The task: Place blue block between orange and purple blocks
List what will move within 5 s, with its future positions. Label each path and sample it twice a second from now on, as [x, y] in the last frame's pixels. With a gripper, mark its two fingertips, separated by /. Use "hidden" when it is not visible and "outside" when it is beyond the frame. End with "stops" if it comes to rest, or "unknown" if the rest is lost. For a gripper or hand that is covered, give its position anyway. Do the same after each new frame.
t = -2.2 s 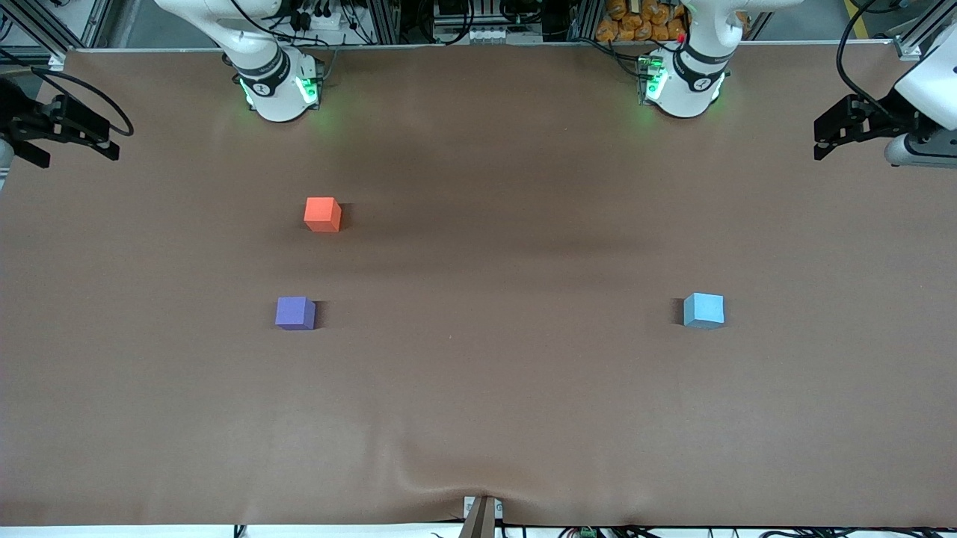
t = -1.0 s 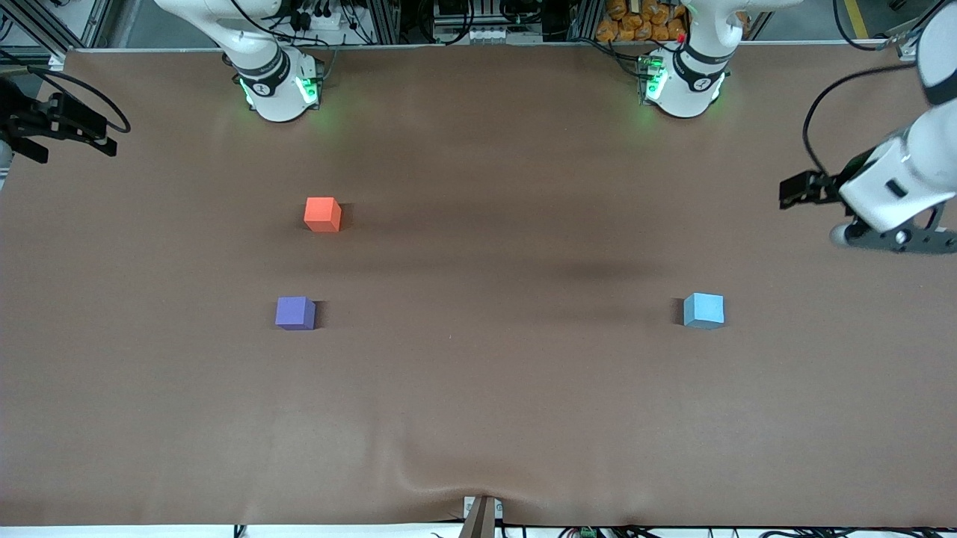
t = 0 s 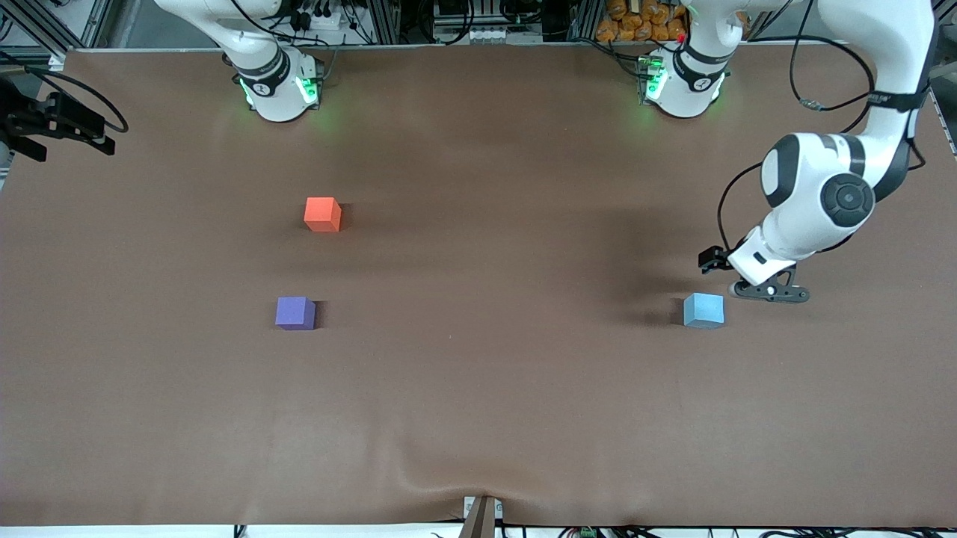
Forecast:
light blue block: [704, 311] [704, 311] [704, 311] [706, 310] [712, 307] hidden hidden [483, 246] [474, 244] hidden [474, 244]
robot's left gripper: [706, 271]/[749, 275] [701, 298]/[743, 302] [686, 305]/[726, 310] [690, 309]/[715, 311] [702, 305]/[730, 307] [623, 269]/[653, 268] [501, 242]/[528, 242] [464, 234]/[488, 235] [456, 240]/[488, 240] [469, 256]/[515, 254] [593, 289]/[646, 280]
robot's right gripper: [47, 155]/[111, 149] [48, 155]/[111, 148] [47, 154]/[110, 148] [47, 154]/[110, 148] [49, 156]/[111, 150] [49, 157]/[111, 151] [49, 157]/[111, 151] [49, 157]/[111, 151] [49, 157]/[111, 152] [67, 175]/[127, 170] [153, 212]/[206, 202]

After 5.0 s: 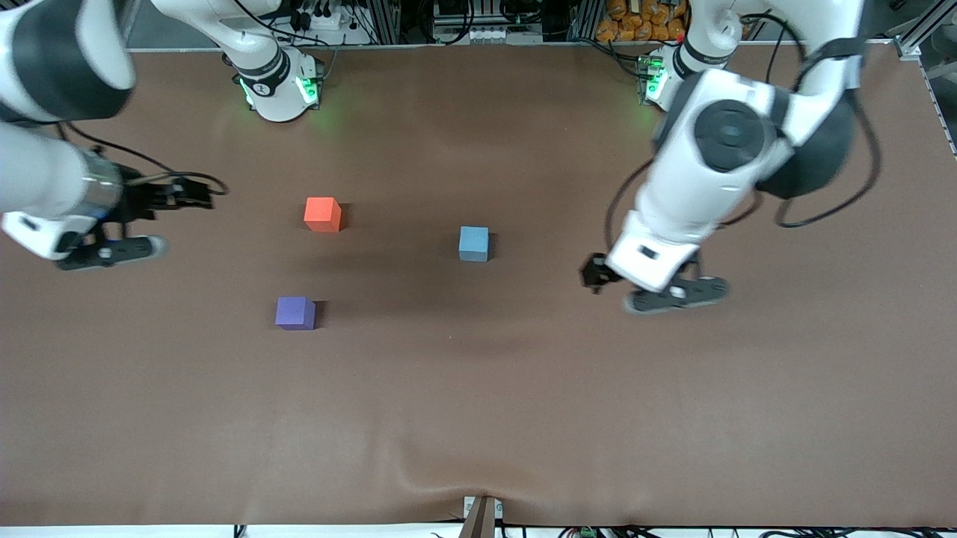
light blue block: [474, 244] [474, 244] [474, 244] [474, 244] [474, 244] [474, 244] [409, 243] [340, 248] [301, 258] stops
robot's left gripper: [597, 290]/[650, 281] [684, 304]/[737, 295] [729, 261]/[784, 265] [772, 229]/[828, 229] [773, 199]/[834, 202] [788, 187]/[850, 191] [790, 179]/[853, 184] [788, 175]/[852, 180] [792, 175]/[856, 180] [794, 176]/[858, 180] [807, 177]/[873, 180]
robot's right gripper: [157, 213]/[210, 203] [280, 216]/[327, 217] [389, 223]/[434, 224] [445, 235]/[485, 234] [456, 239]/[494, 239] [460, 240]/[491, 241] [442, 238]/[467, 240] [310, 242]/[335, 242] [288, 256]/[309, 256] stops

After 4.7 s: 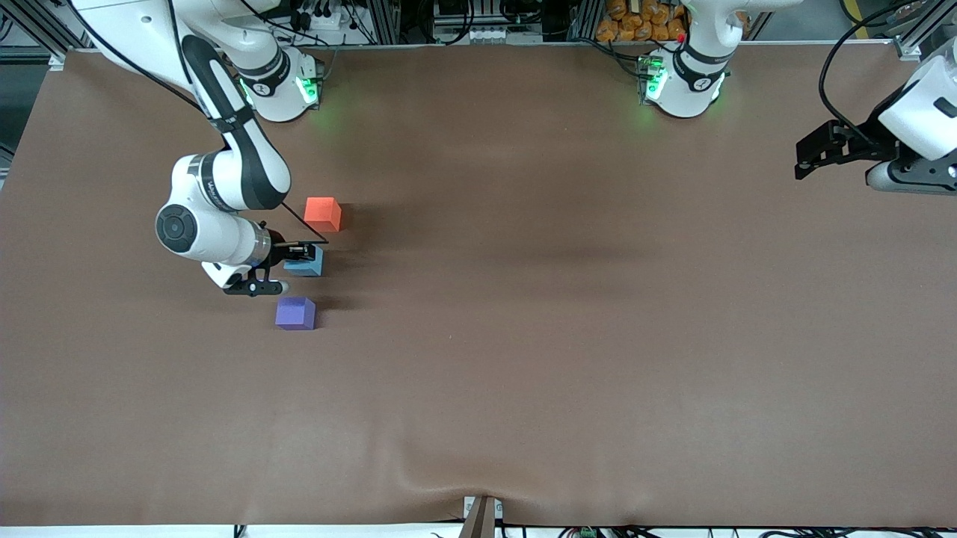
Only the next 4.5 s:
robot's right gripper: [290, 256]/[311, 256] [295, 257]/[315, 257] [295, 257]/[318, 258] [270, 245]/[308, 244] [195, 247]/[244, 238] [137, 209]/[192, 199] [100, 173]/[159, 166] [101, 164]/[160, 158] [74, 164]/[137, 162] [61, 165]/[122, 164]

